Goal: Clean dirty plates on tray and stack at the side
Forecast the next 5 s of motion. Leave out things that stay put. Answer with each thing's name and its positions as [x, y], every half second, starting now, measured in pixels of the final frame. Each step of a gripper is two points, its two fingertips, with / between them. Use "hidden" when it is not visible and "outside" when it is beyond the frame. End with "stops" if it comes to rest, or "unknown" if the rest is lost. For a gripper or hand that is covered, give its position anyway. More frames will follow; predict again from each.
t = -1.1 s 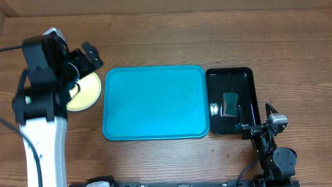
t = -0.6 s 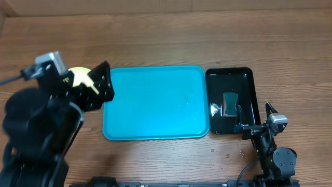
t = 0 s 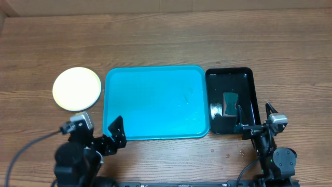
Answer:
robot's left gripper: [94, 123]/[120, 117] [85, 101]/[112, 104] [90, 105]/[115, 103] [94, 110]/[121, 109] stops

